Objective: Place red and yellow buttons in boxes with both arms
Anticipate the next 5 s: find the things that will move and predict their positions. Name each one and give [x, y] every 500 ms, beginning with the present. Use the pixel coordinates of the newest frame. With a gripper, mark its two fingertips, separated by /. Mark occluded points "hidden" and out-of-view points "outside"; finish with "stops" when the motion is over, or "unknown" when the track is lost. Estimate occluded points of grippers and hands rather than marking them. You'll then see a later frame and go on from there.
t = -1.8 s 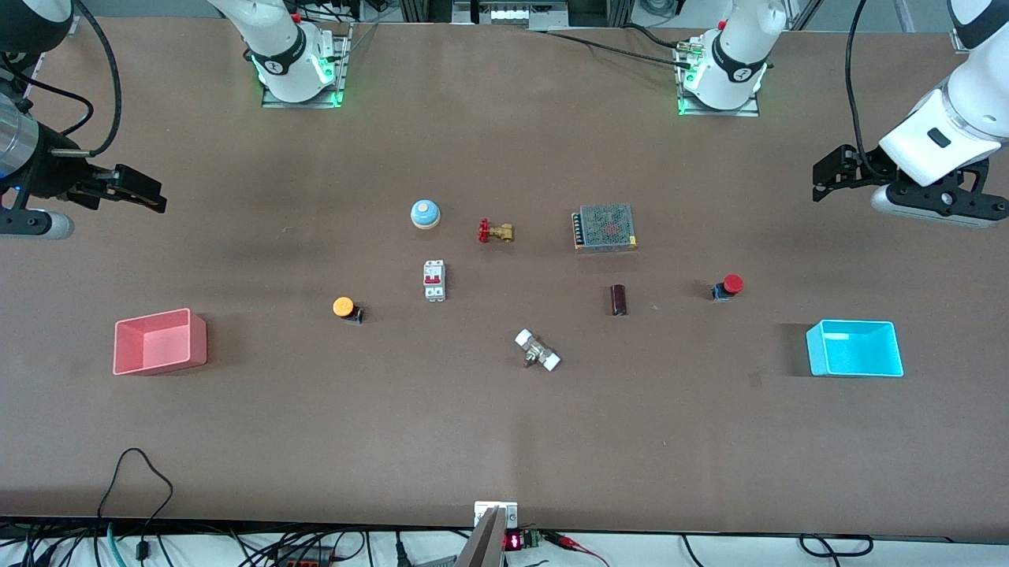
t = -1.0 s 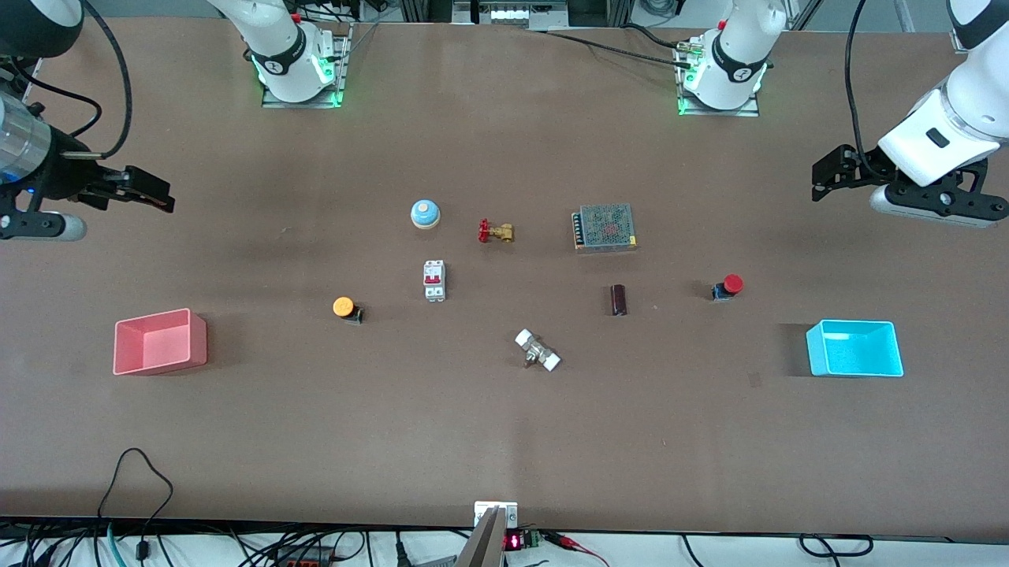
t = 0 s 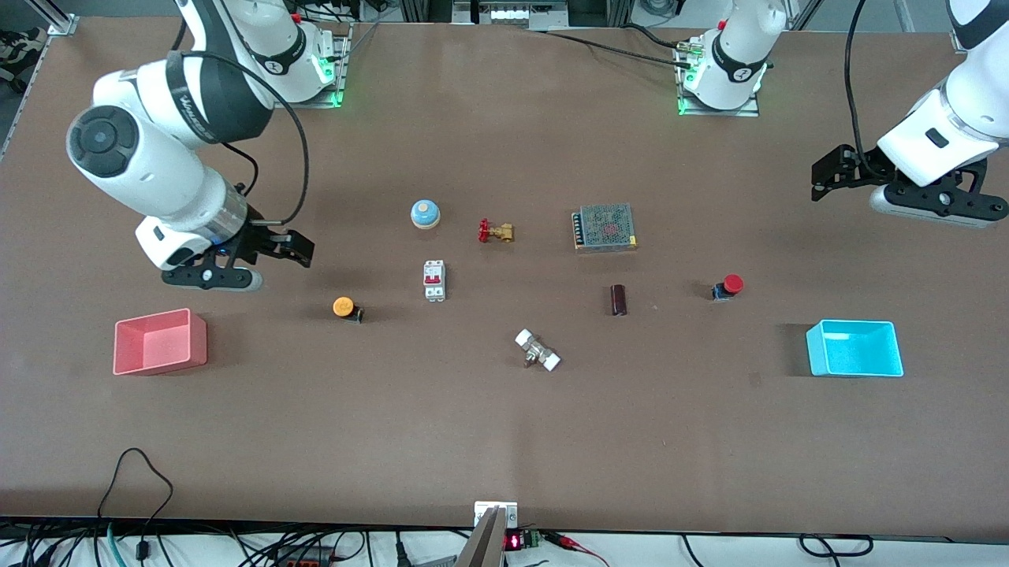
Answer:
yellow push button: [347, 309] [347, 309] [347, 309] [347, 309] [347, 309] [347, 309] [347, 309] [347, 309] [347, 309] [302, 307] [213, 304]
robot's left gripper: [815, 196]/[877, 206] [815, 195]/[877, 206] [786, 215]/[841, 225] [747, 278]/[794, 283] [722, 296]/[764, 301] [710, 290]/[750, 294] [709, 290]/[735, 292] [719, 291]/[738, 292] [756, 295]/[777, 297] [856, 320]/[881, 327] [858, 340]/[880, 347]
robot's right gripper: [257, 260]/[306, 262] [280, 280]/[326, 283] [303, 297]/[347, 301] [318, 305]/[360, 310] [320, 307]/[362, 310] [321, 309]/[362, 311] [322, 309]/[363, 311] [331, 310]/[359, 312] [338, 312]/[354, 313] [319, 316]/[336, 317] [210, 305]/[230, 301]

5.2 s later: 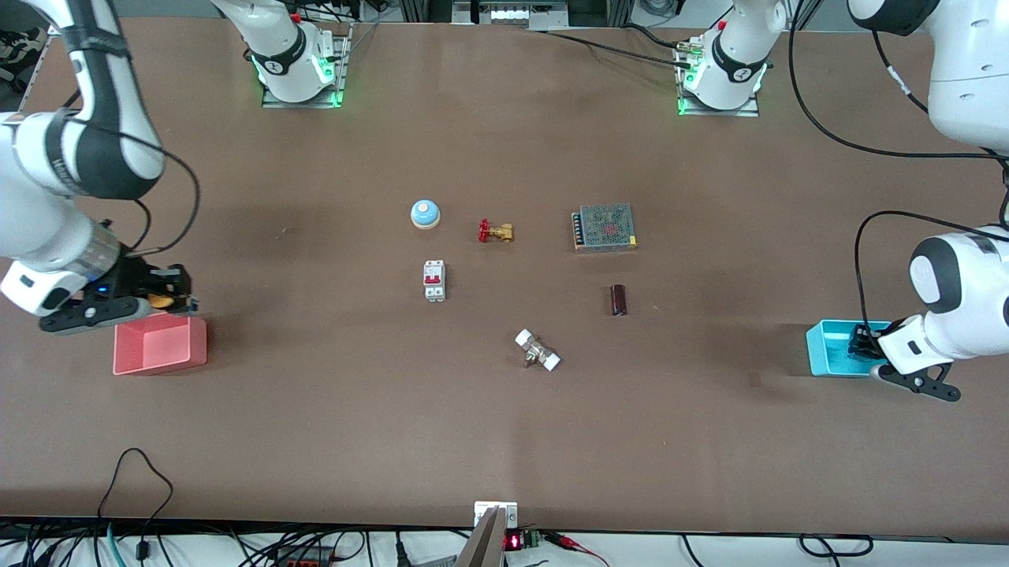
yellow push button: [167, 302] [142, 326] [140, 340] [149, 340] [158, 340] stops
robot's left gripper: [853, 347]/[875, 354] [840, 348]/[860, 355] [832, 345]/[868, 356] [848, 343]/[893, 357] [877, 306]/[928, 322] [829, 259]/[885, 271] [842, 228]/[909, 233] [832, 187]/[896, 188] [814, 184]/[879, 187] stops
robot's right gripper: [167, 306]/[187, 301] [135, 330]/[154, 323] [134, 346]/[152, 339] [148, 345]/[165, 338] [157, 344]/[173, 338] [153, 346]/[176, 338] [142, 350]/[180, 336] [110, 330]/[158, 313] [108, 241]/[168, 233] [98, 221]/[162, 212] [103, 223]/[165, 216]

